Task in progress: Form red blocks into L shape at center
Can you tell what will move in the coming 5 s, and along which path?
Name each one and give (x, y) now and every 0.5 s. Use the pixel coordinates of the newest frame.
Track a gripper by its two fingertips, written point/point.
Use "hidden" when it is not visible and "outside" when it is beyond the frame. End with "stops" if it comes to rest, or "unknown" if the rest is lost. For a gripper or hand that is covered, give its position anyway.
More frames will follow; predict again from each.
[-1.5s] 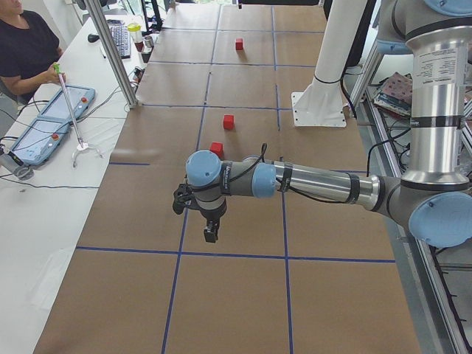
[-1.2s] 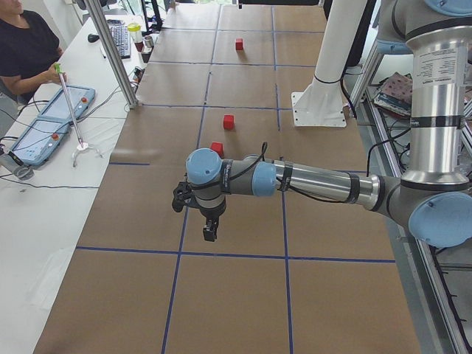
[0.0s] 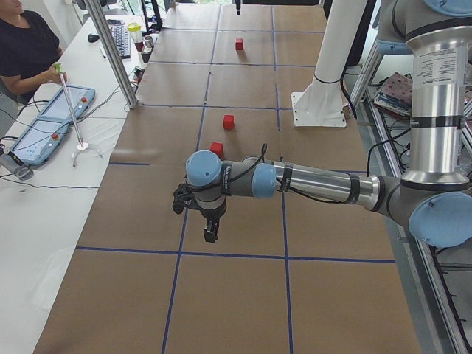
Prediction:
red cube: (239, 44) (239, 44) (239, 44) (239, 44) (236, 45) (234, 45) (232, 51) (235, 70) (238, 88) (240, 94) (242, 98)
robot's left gripper: (214, 237)/(220, 212) (214, 235)/(220, 211) (213, 235)/(220, 211) (213, 235)/(219, 210) (213, 234)/(219, 210) (214, 231)/(220, 206) (214, 227)/(220, 202) (210, 225)/(218, 201) (207, 224)/(216, 200) stops
robot's right gripper: (239, 16)/(238, 11) (238, 30)/(236, 24) (236, 40)/(234, 33) (238, 43)/(236, 37) (239, 46)/(237, 40) (237, 47)/(236, 43) (229, 51)/(228, 48) (230, 71)/(231, 67) (235, 89)/(237, 84) (237, 98)/(238, 93) (239, 101)/(240, 95)

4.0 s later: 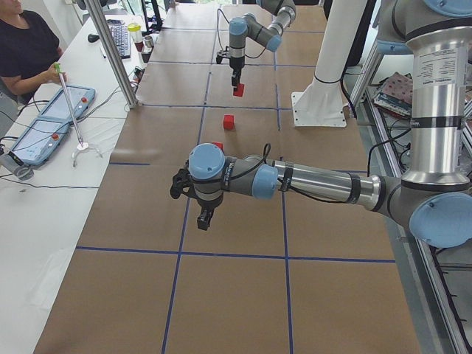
red cube: (238, 90) (240, 94) (242, 99) (243, 101) (244, 103) (244, 104) (245, 105) (245, 105) (245, 105) hidden (245, 105)
robot's left gripper: (207, 224)/(216, 200) (206, 223)/(215, 199) (207, 222)/(216, 199) (207, 223)/(216, 199) (207, 223)/(216, 199) (207, 223)/(216, 199) (207, 222)/(216, 198) (206, 214)/(214, 190) (202, 173)/(211, 153) (216, 133)/(222, 116) (228, 122)/(232, 108)
robot's right gripper: (235, 91)/(237, 86) (237, 98)/(239, 93) (239, 101)/(241, 96) (240, 103)/(242, 97) (241, 106)/(242, 99) (243, 107)/(243, 101) (243, 107)/(244, 99) (238, 98)/(239, 88) (237, 77)/(239, 70) (240, 66)/(242, 59) (240, 65)/(243, 57)

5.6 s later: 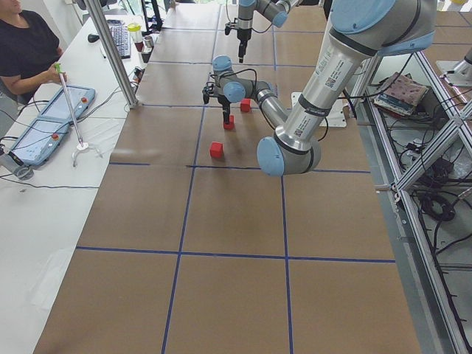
red cube: (229, 122) (228, 122) (228, 122) (228, 120) (230, 113) (232, 106) (234, 101) (236, 103) stops
robot's left gripper: (228, 124)/(228, 111) (228, 124)/(229, 111) (228, 126)/(229, 115) (230, 125)/(230, 118) (224, 111)/(224, 104) (231, 106)/(231, 99) (236, 107)/(236, 100) (238, 109)/(238, 102) stops

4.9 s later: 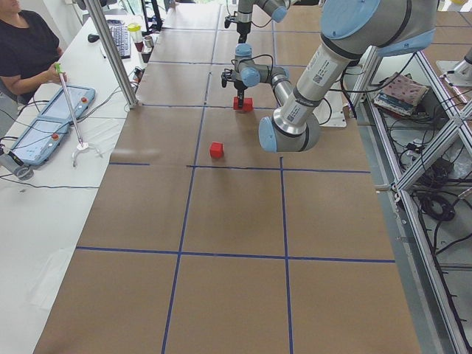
robot's left gripper: (240, 108)/(240, 102) (241, 109)/(241, 102) (241, 109)/(242, 101) (240, 108)/(241, 97) (226, 104)/(227, 92) (205, 124)/(210, 112) (203, 143)/(209, 129) (212, 146)/(215, 132) (214, 150)/(217, 136) (214, 151)/(217, 138) (214, 154)/(217, 141)

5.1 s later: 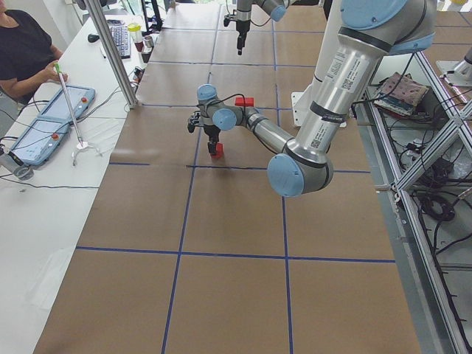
red cube: (216, 150) (214, 141) (212, 132) (220, 125) (229, 117) (235, 112) (237, 111) stops
robot's left gripper: (214, 155)/(217, 141) (214, 151)/(216, 143) (214, 135)/(213, 127) (228, 121)/(222, 115) (238, 117)/(229, 114) (241, 114)/(231, 113) (244, 112)/(234, 112) stops

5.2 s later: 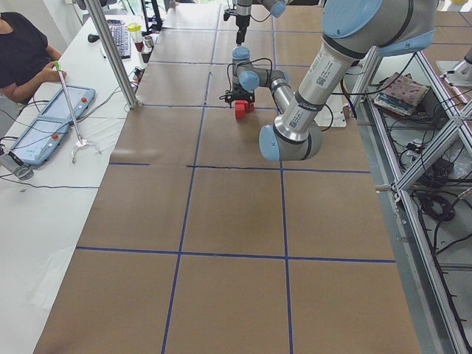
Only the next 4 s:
robot's left gripper: (247, 109)/(232, 109) (246, 105)/(230, 104) (239, 102)/(224, 96) (226, 114)/(216, 102) (208, 142)/(206, 127) (193, 173)/(199, 155) (189, 224)/(199, 201) (192, 246)/(201, 221) (196, 242)/(200, 216)
robot's right gripper: (239, 51)/(243, 44) (239, 50)/(242, 43) (235, 43)/(239, 37) (230, 30)/(233, 24) (227, 15)/(229, 9) (232, 7)/(232, 1) (232, 3)/outside (233, 4)/outside (234, 8)/(234, 2)

